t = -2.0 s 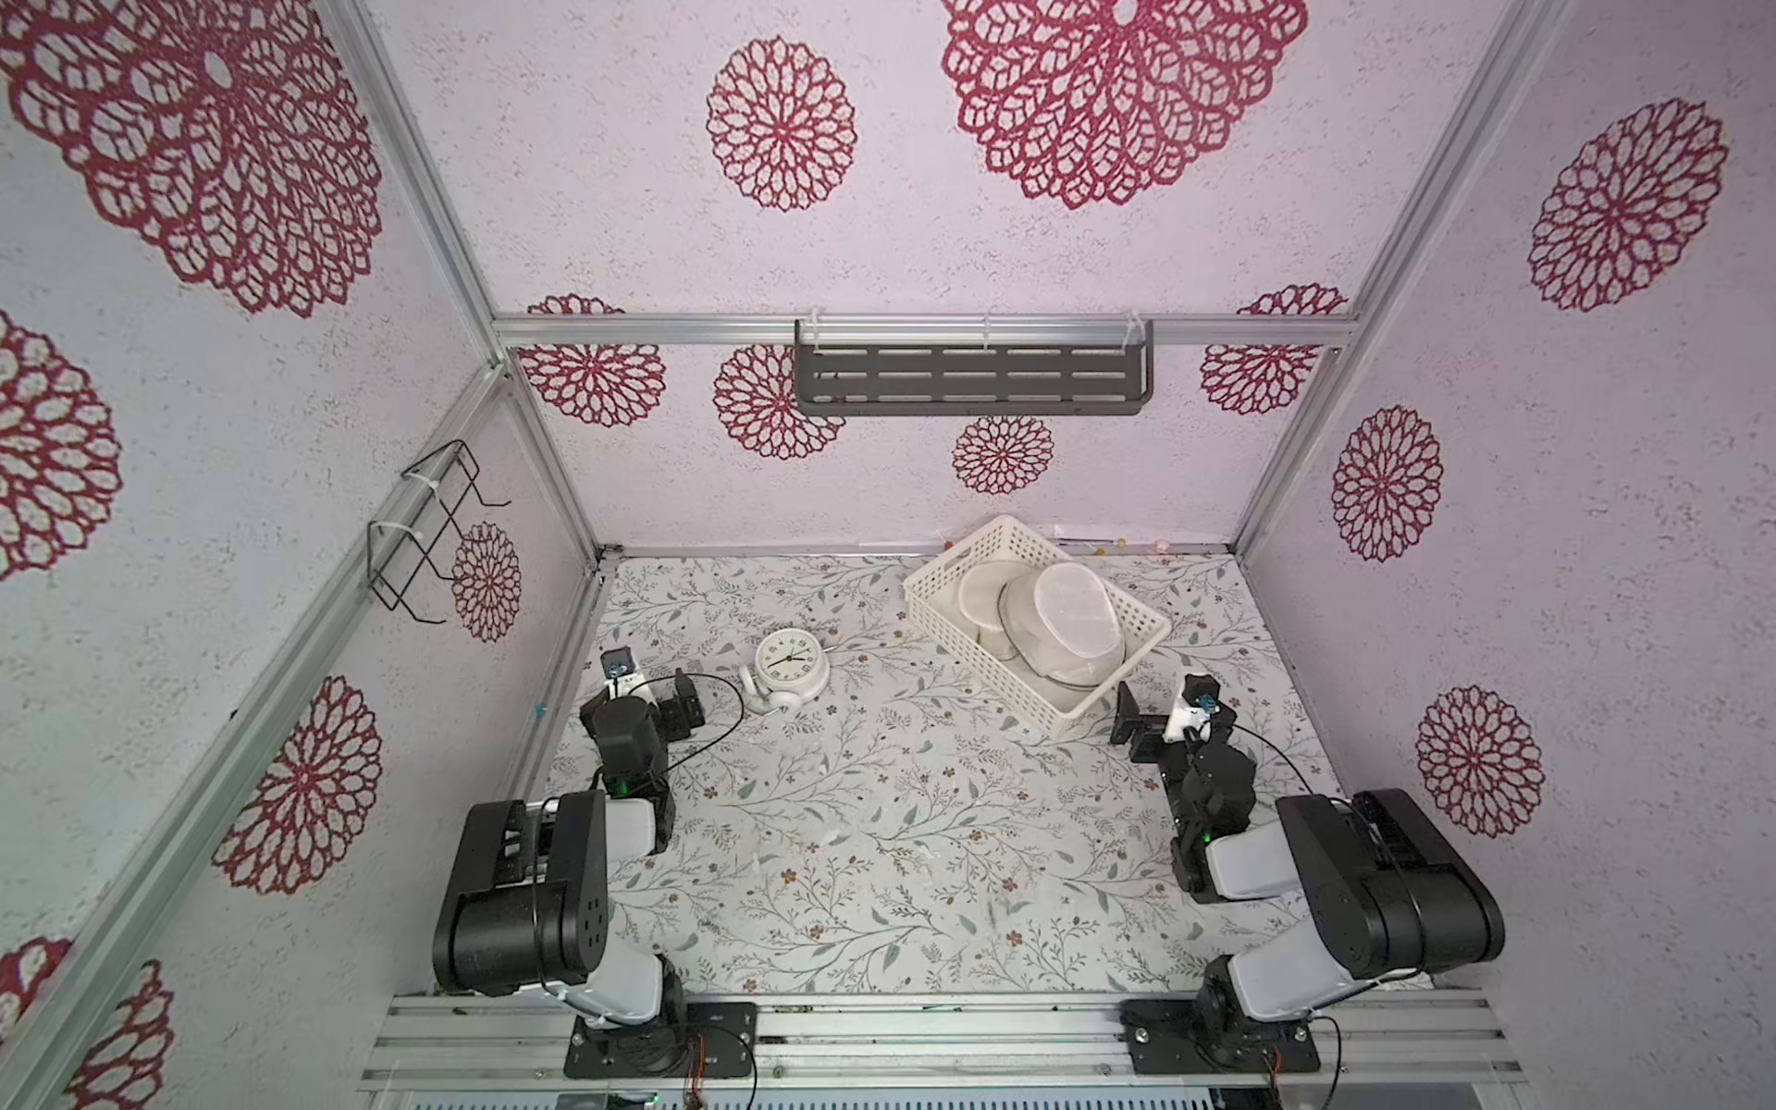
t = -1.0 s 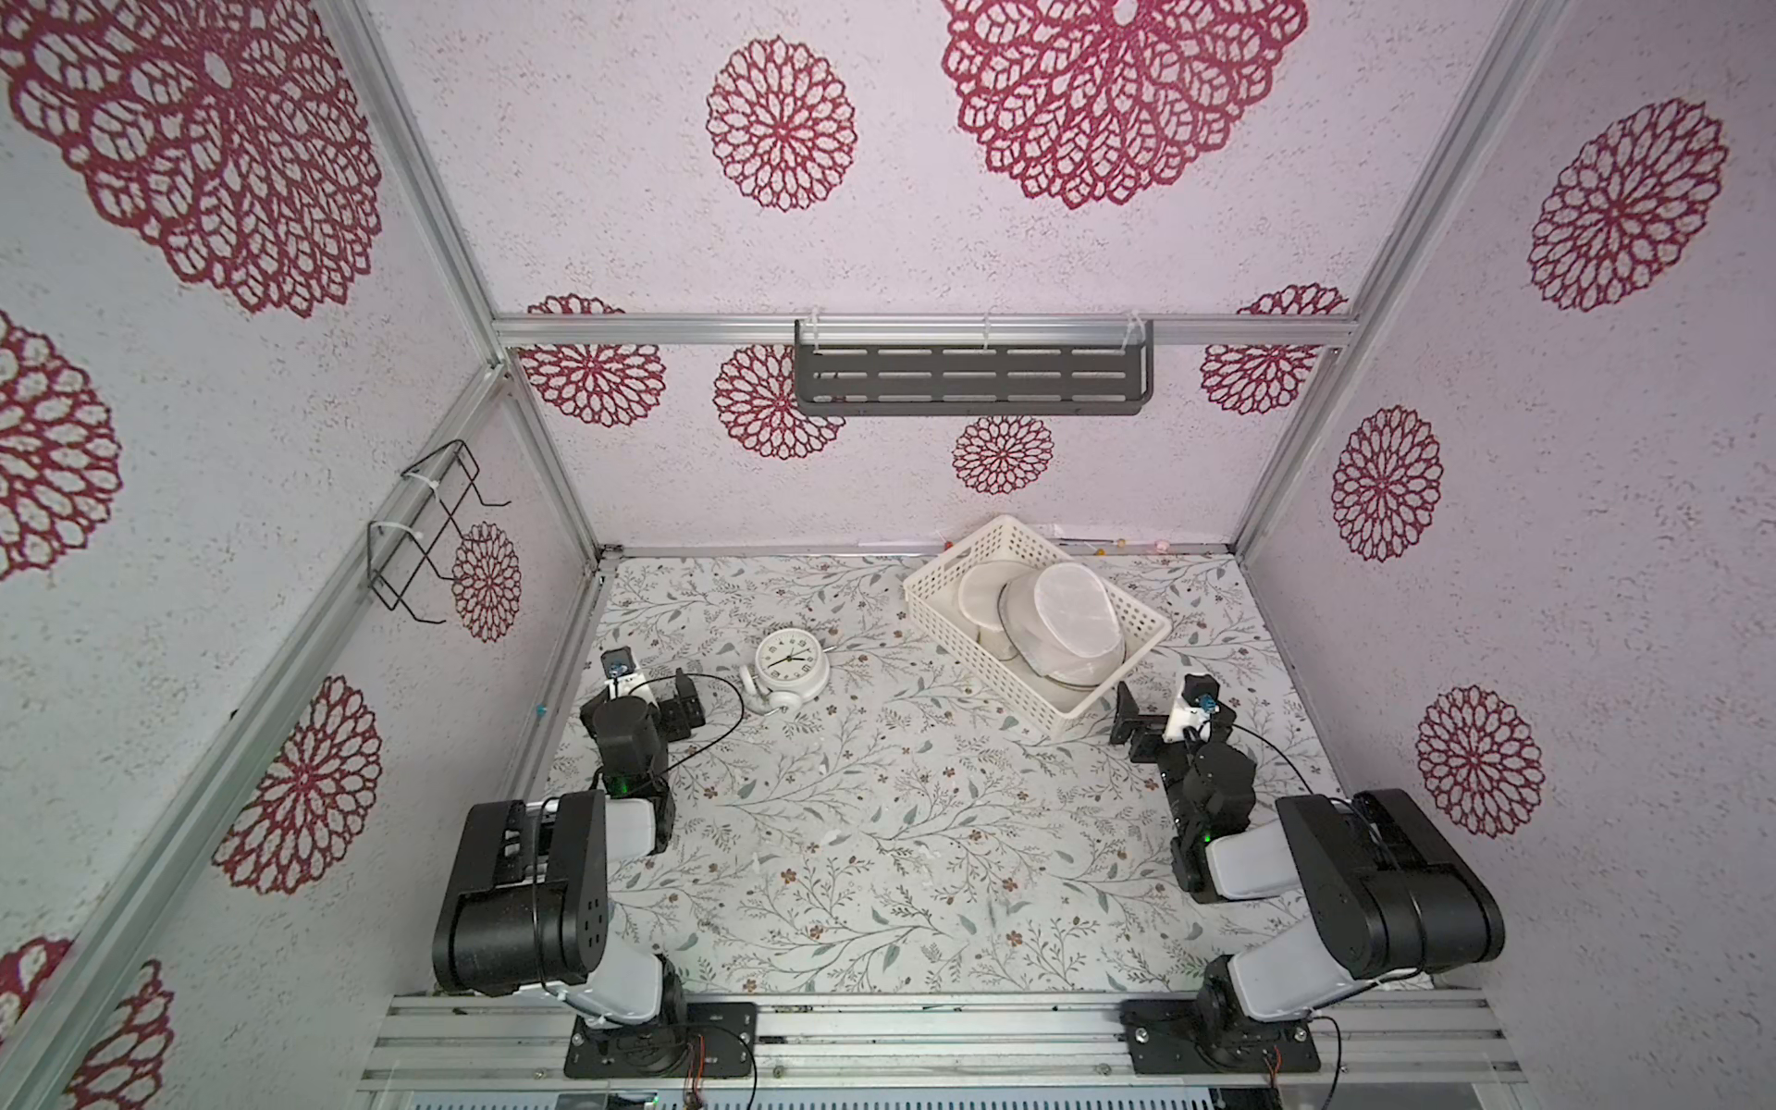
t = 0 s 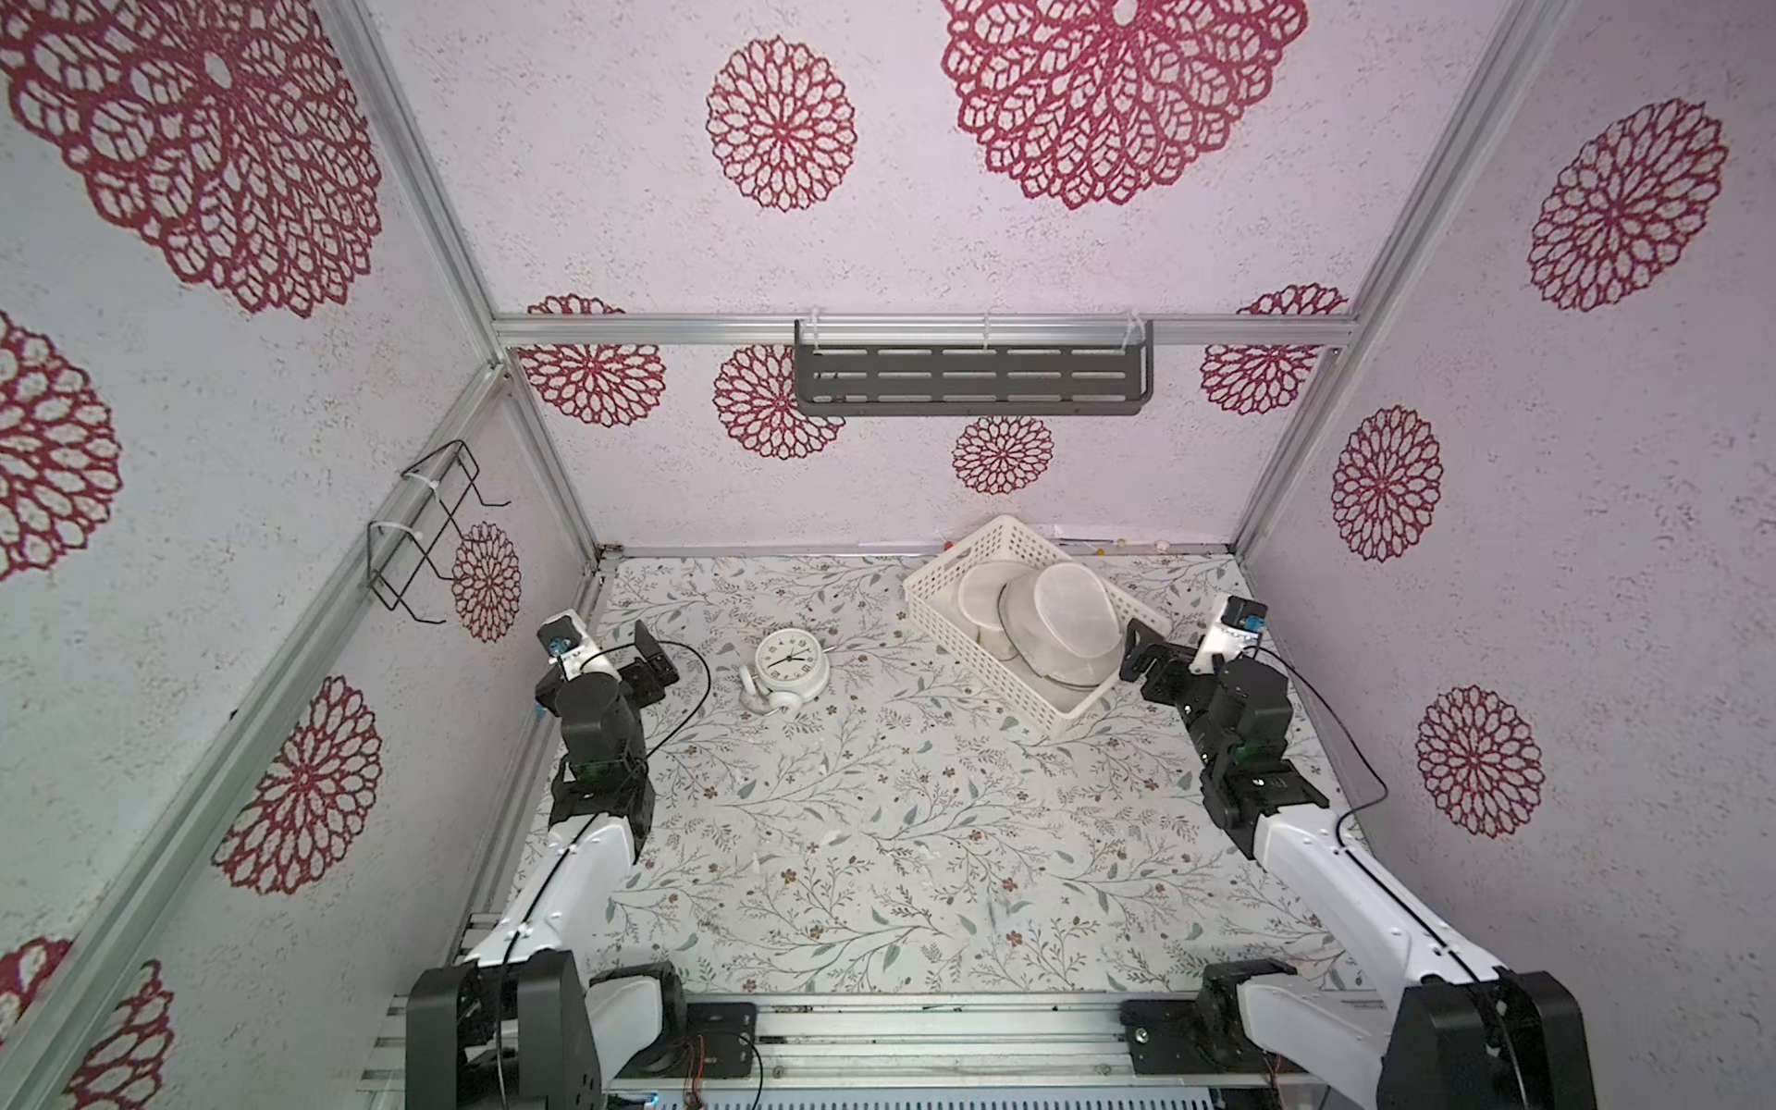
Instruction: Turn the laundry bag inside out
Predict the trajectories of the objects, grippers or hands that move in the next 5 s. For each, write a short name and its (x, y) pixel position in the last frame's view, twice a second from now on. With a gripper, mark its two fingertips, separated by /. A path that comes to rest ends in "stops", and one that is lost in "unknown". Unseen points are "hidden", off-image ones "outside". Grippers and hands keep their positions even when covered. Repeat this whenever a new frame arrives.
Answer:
white mesh laundry bag: (1060, 622) (1060, 622) (1057, 619) (1037, 606) (991, 595) (941, 613) (921, 669) (902, 724) stops
robot's left gripper: (569, 659)/(641, 628) (616, 687)/(679, 650) (651, 674)/(703, 644) (657, 646)/(709, 627) (715, 587)/(779, 602) (777, 580)/(838, 632) (820, 621)/(868, 692) (854, 617)/(887, 689) (882, 662)/(895, 706) (886, 699)/(887, 703) (875, 692)/(876, 695)
robot's right gripper: (1132, 623)/(1198, 639) (1025, 626)/(1085, 624) (1046, 612)/(1057, 611) (1066, 570)/(1069, 570) (1090, 496)/(1094, 494) (1011, 588)/(1013, 585) (961, 653)/(962, 650) (928, 689)/(928, 686) (918, 710)/(917, 706) (917, 704)/(916, 700) (949, 710)/(969, 652)

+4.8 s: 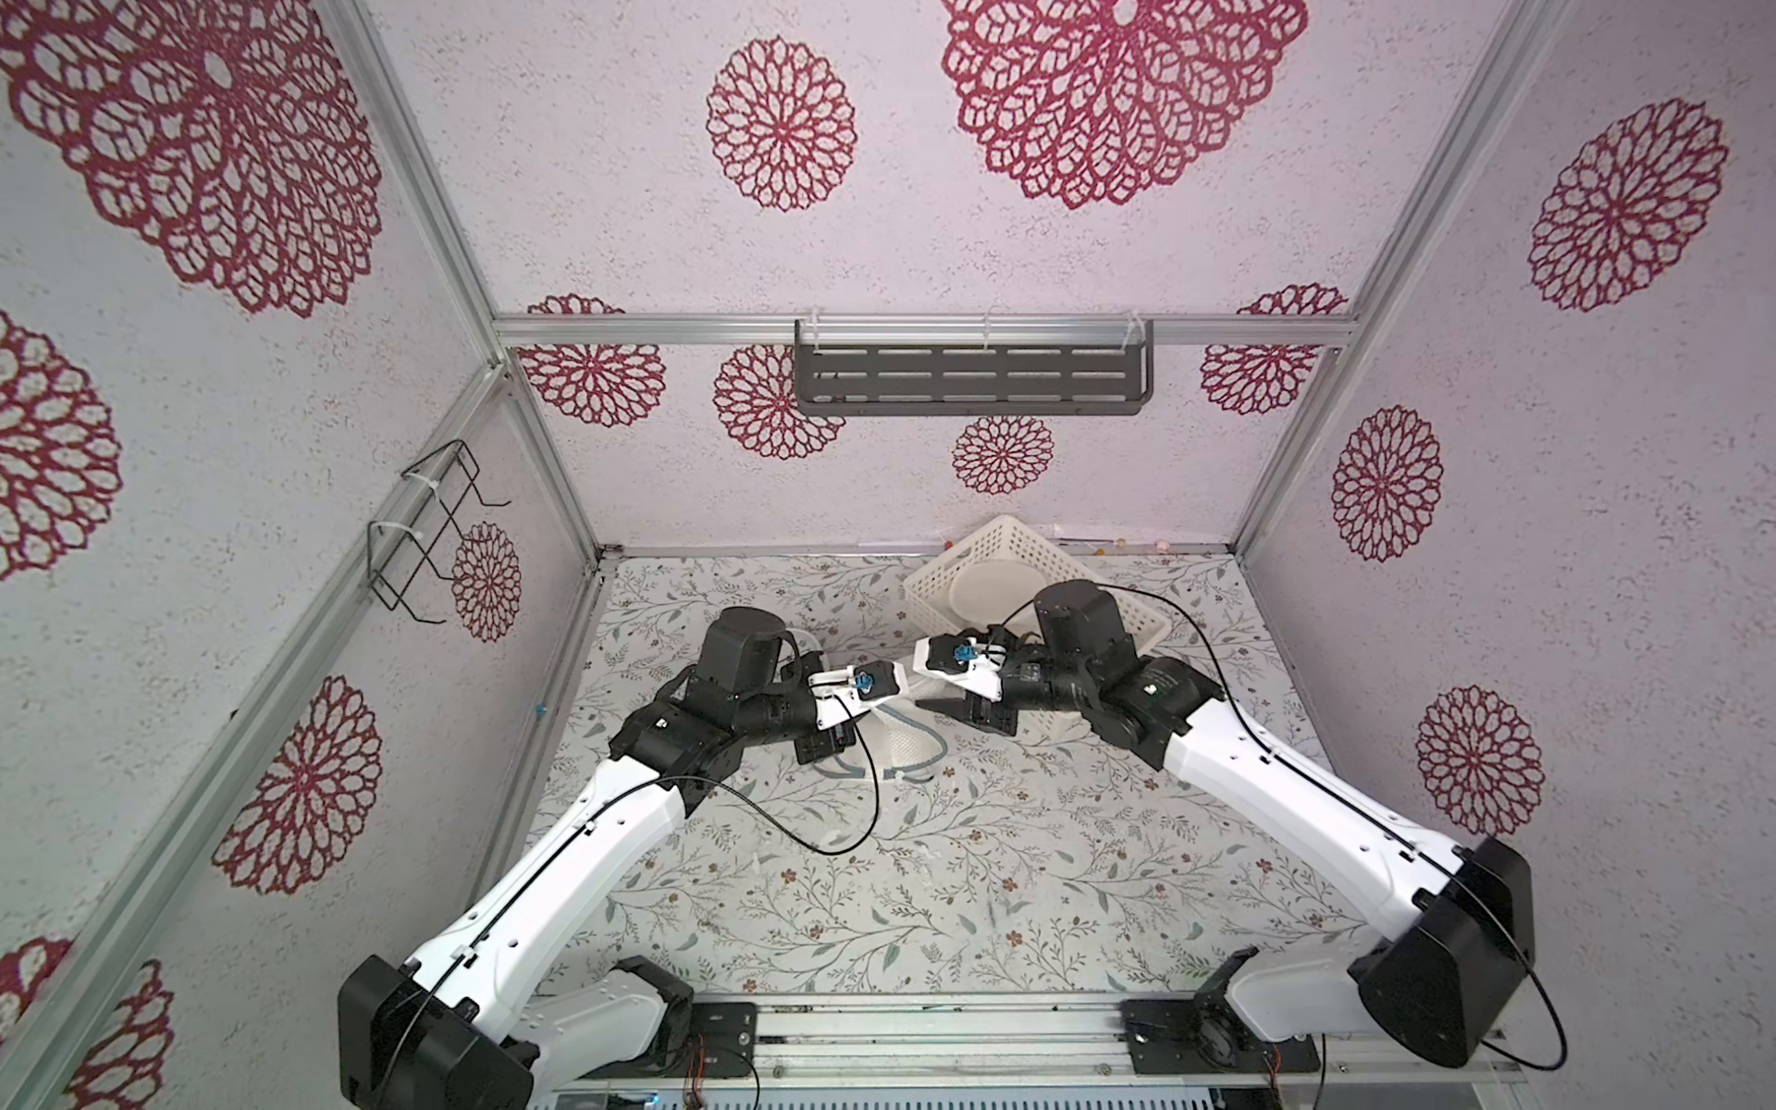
white mesh laundry bag: (894, 727) (899, 724) (909, 723) (925, 708) (922, 699) (902, 735) (940, 718) (942, 687) (920, 665) (923, 669) (931, 675)
robot's left gripper: (882, 698)/(883, 702) (876, 684)/(878, 687) (879, 675)/(881, 678) (889, 689)/(891, 692) (898, 711)/(899, 715) (890, 727)/(891, 731) (902, 690)/(904, 693) (908, 672)/(910, 674) (909, 668)/(911, 670) (912, 672)/(914, 674) (929, 667)/(931, 669)
robot's right gripper: (919, 705)/(924, 661) (949, 735)/(973, 685) (939, 694)/(946, 685) (955, 630)/(957, 628) (925, 601)/(932, 592) (909, 659)/(921, 634) (947, 661)/(959, 661) (989, 604)/(1009, 617) (976, 621)/(992, 625) (969, 616)/(969, 616) (969, 659)/(975, 660)

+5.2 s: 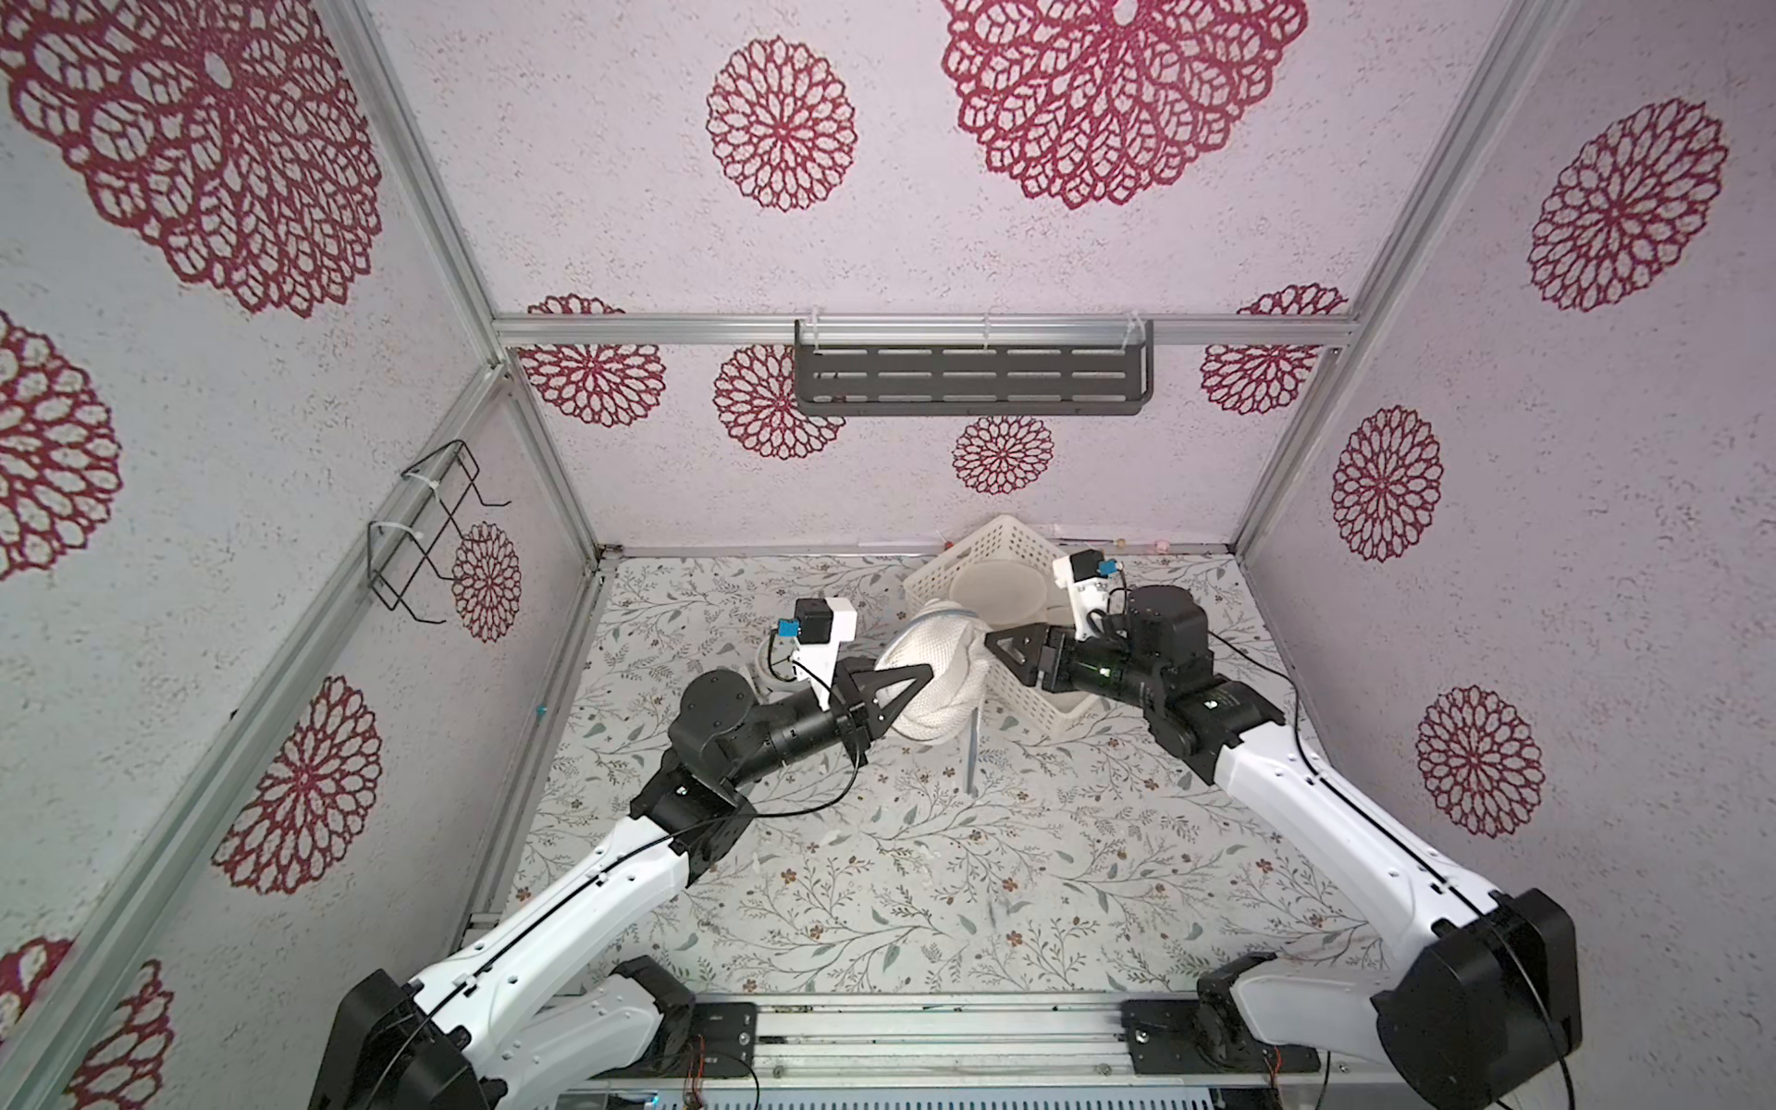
white mesh laundry bag: (935, 677) (938, 688) (932, 697) (936, 706) (930, 717) (940, 719) (937, 716) (934, 737) (931, 759) (929, 777) (925, 747)
robot's left gripper: (927, 667)/(929, 669) (919, 680)/(921, 682) (925, 690)/(927, 693) (929, 710)/(931, 713) (934, 725)/(935, 728) (918, 703)/(919, 706) (918, 709)/(919, 712) (919, 713)/(920, 716) (921, 728)/(921, 732) (902, 739)/(903, 742) (905, 741)/(906, 745)
robot's right gripper: (987, 640)/(1012, 641) (993, 683)/(1013, 642) (950, 707)/(957, 672) (945, 698)/(956, 644) (942, 725)/(946, 659) (989, 764)/(1005, 705) (964, 679)/(978, 649) (961, 656)/(962, 655) (952, 649)/(952, 647) (944, 689)/(963, 655) (1001, 730)/(1022, 678)

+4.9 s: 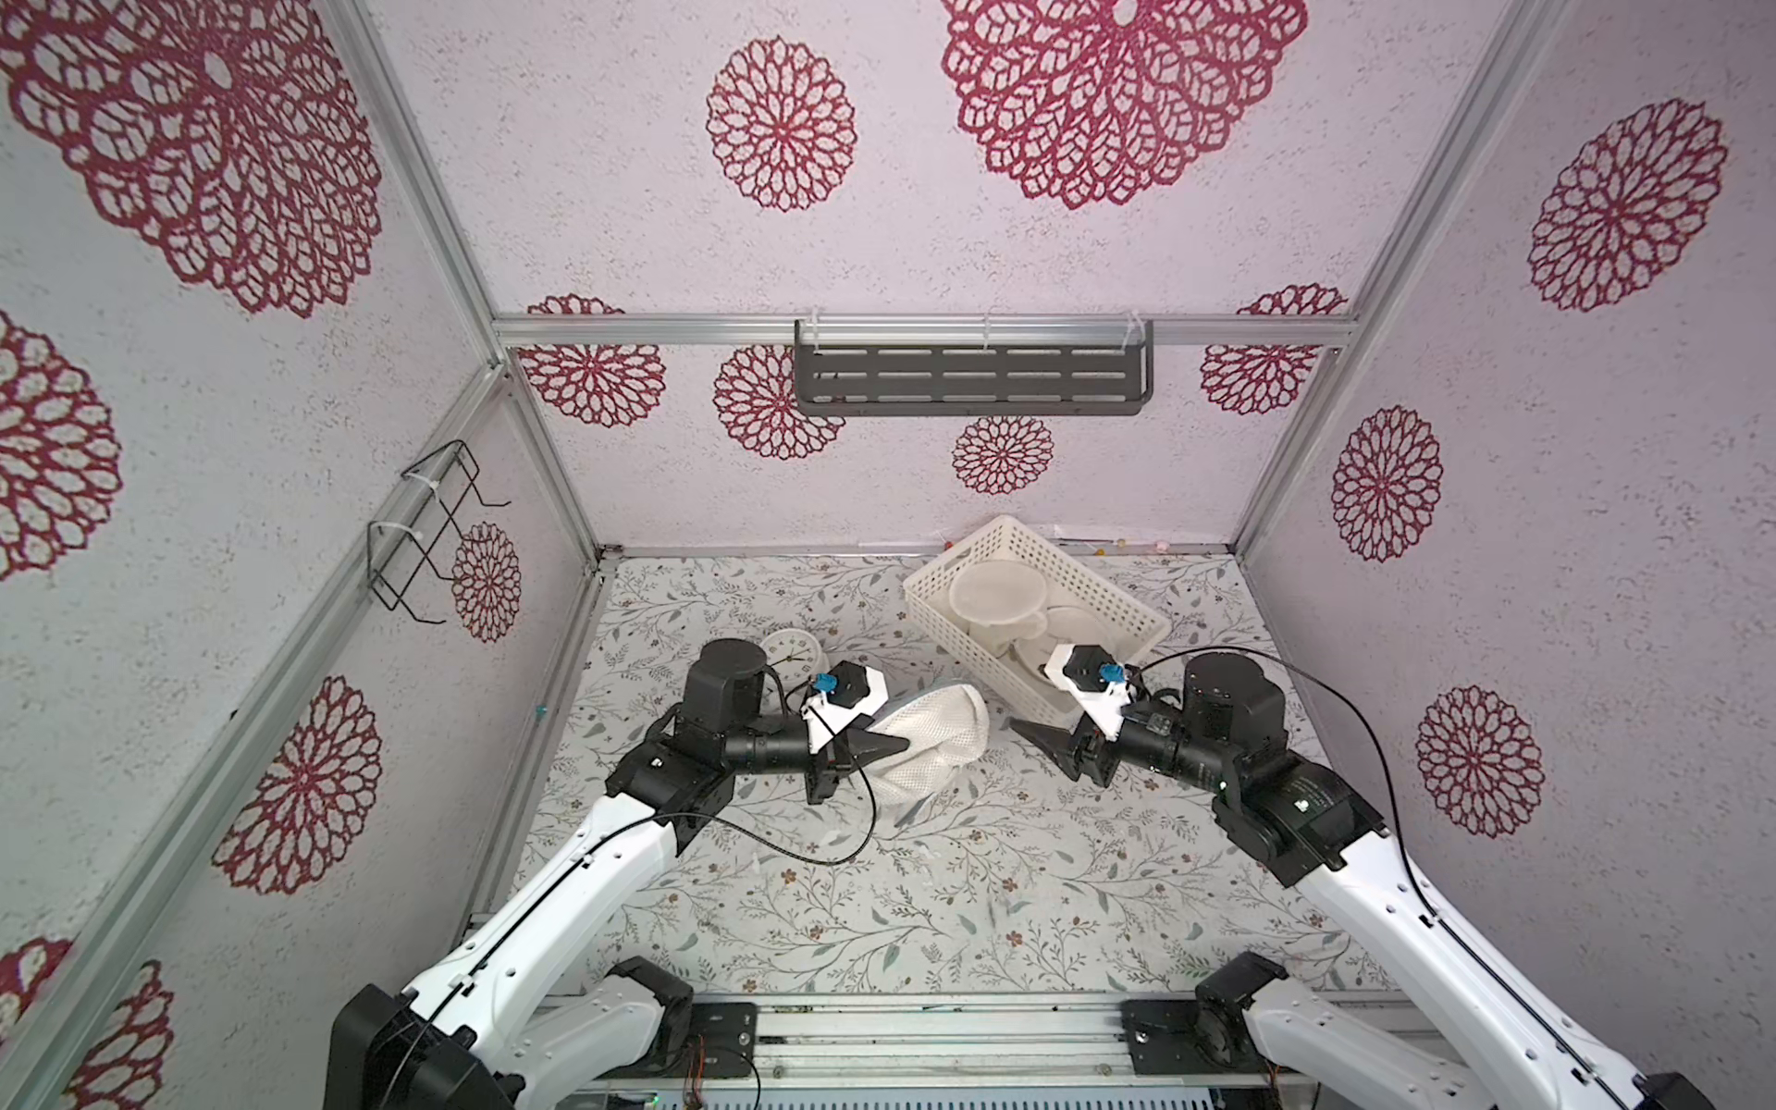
white mesh laundry bag: (921, 744) (938, 760) (938, 766) (938, 770) (928, 774) (920, 783) (907, 768) (907, 750) (910, 741) (888, 746) (913, 733)
robot's left gripper: (904, 740)/(905, 743) (907, 744)/(907, 748) (908, 747)/(909, 750) (910, 749)/(911, 752) (910, 742)/(912, 750) (887, 698)/(901, 746) (844, 707)/(875, 761) (844, 702)/(875, 745) (852, 708)/(874, 739) (865, 673)/(867, 676) (888, 645)/(901, 653)
robot's right gripper: (1011, 724)/(1038, 672) (944, 736)/(949, 685) (939, 750)/(938, 700) (937, 754)/(932, 694) (944, 747)/(942, 724) (945, 760)/(944, 754) (948, 753)/(948, 748) (948, 742)/(949, 737) (948, 731)/(949, 726) (951, 731)/(952, 726) (953, 750)/(953, 744)

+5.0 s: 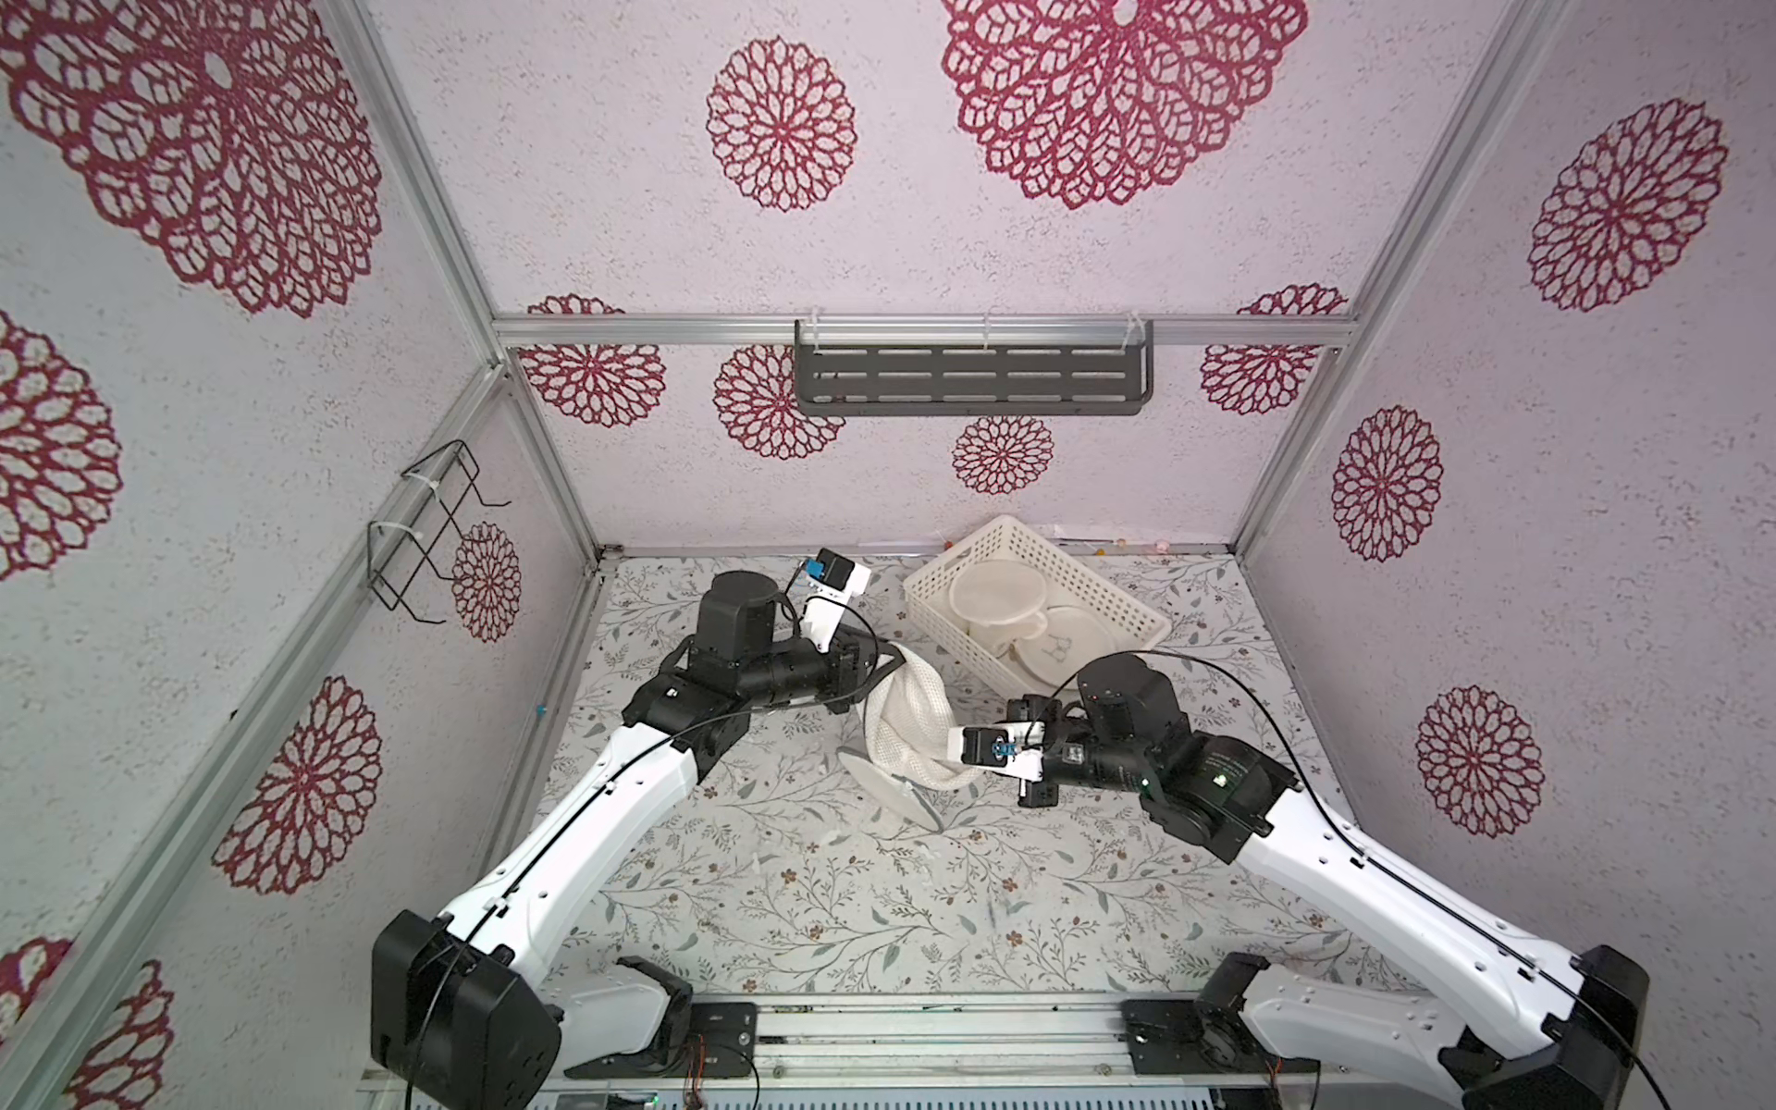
white mesh laundry bag: (913, 733) (925, 743) (928, 746) (922, 717) (919, 719) (920, 725) (914, 751) (917, 759) (921, 768) (928, 775) (939, 760)
robot's left gripper: (888, 645)/(901, 653) (847, 656)/(887, 674) (849, 678)/(876, 692) (834, 669)/(872, 694) (867, 688)/(885, 721) (904, 681)/(912, 707) (893, 652)/(909, 704) (902, 668)/(909, 696) (907, 674)/(917, 721) (915, 697)/(919, 724) (913, 709)/(914, 714)
robot's right gripper: (953, 750)/(953, 744) (973, 739)/(974, 734) (977, 726)/(978, 721) (976, 715)/(978, 710) (959, 698)/(961, 695) (952, 710)/(954, 708) (946, 713)/(947, 711) (944, 723)/(945, 720) (943, 738)/(945, 735) (947, 740)/(948, 735) (953, 715)/(964, 683)

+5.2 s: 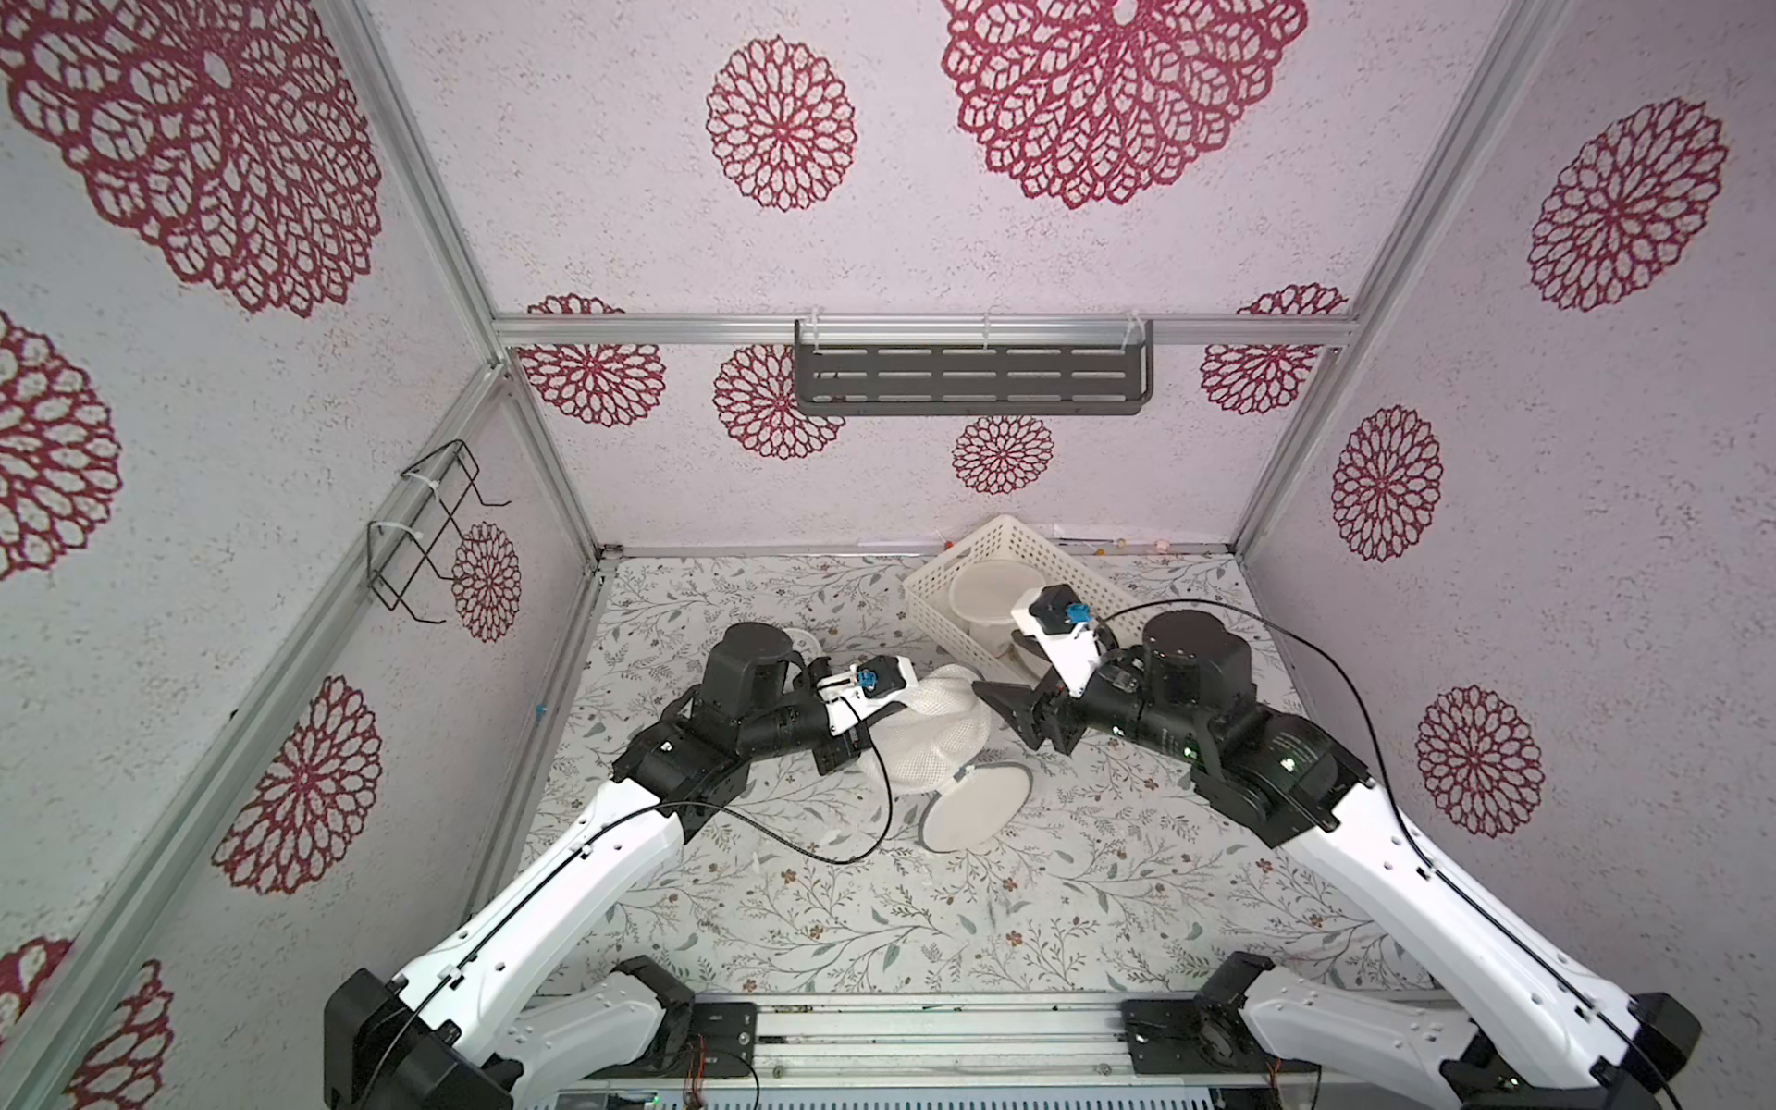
white mesh laundry bag: (941, 749) (935, 727) (940, 720) (938, 719) (938, 744) (946, 728) (943, 712) (949, 730) (941, 753) (934, 775) (930, 788)
robot's left gripper: (900, 700)/(902, 704) (891, 693)/(893, 697) (890, 694)/(892, 698) (917, 720)/(919, 725) (900, 695)/(903, 699) (904, 693)/(907, 696) (916, 694)/(919, 697) (917, 707)/(920, 710) (918, 739)/(919, 744) (908, 747)/(908, 752) (903, 724)/(905, 730)
robot's right gripper: (974, 689)/(1011, 640) (981, 711)/(1012, 690) (980, 675)/(982, 674) (974, 609)/(975, 608) (951, 685)/(973, 675) (1026, 662)/(1063, 643) (977, 716)/(991, 681) (959, 696)/(971, 660) (940, 741)/(945, 687) (944, 758)/(944, 733) (940, 745)/(940, 741)

